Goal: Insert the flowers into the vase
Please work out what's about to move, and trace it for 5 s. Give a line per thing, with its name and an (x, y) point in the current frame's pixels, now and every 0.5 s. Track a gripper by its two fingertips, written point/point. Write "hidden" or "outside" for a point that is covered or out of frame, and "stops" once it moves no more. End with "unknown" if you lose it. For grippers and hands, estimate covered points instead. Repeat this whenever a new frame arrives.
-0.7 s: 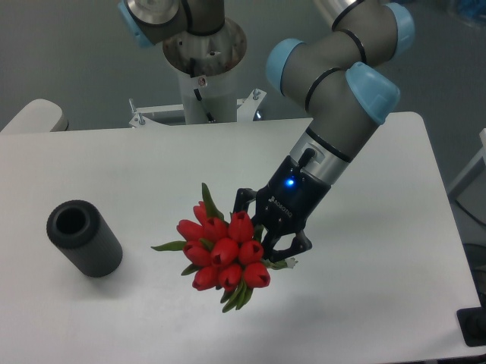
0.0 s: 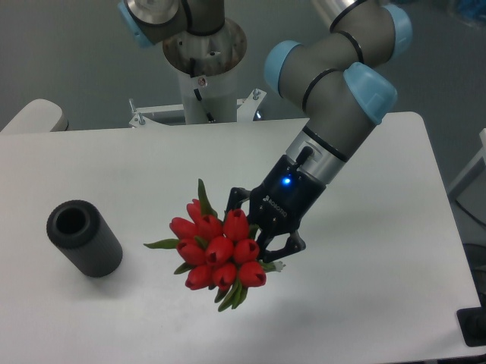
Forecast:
red tulip bouquet: (219, 249) (191, 241) (144, 225) (103, 194) (65, 163) (30, 140) (13, 139) (11, 148) (17, 164) (32, 183) (42, 200)
gripper: (238, 271)/(225, 258) (215, 268)/(201, 255) (162, 257)/(149, 242) (128, 248)/(116, 233) (79, 216)/(70, 199) (31, 168)/(23, 151) outside (4, 170)/outside (11, 187)/(7, 171) (40, 210)/(35, 194) (59, 225)/(53, 206)

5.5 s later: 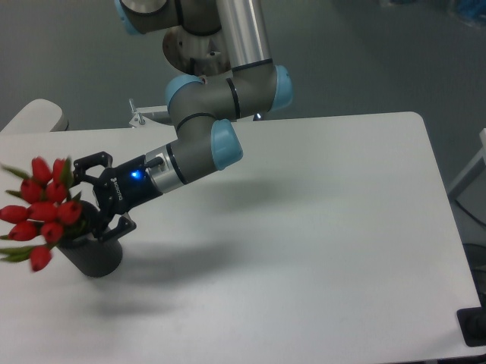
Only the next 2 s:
gripper: (73, 236)/(59, 191) (88, 238)/(71, 193) (133, 228)/(111, 190) (242, 227)/(209, 200) (332, 211)/(297, 187)

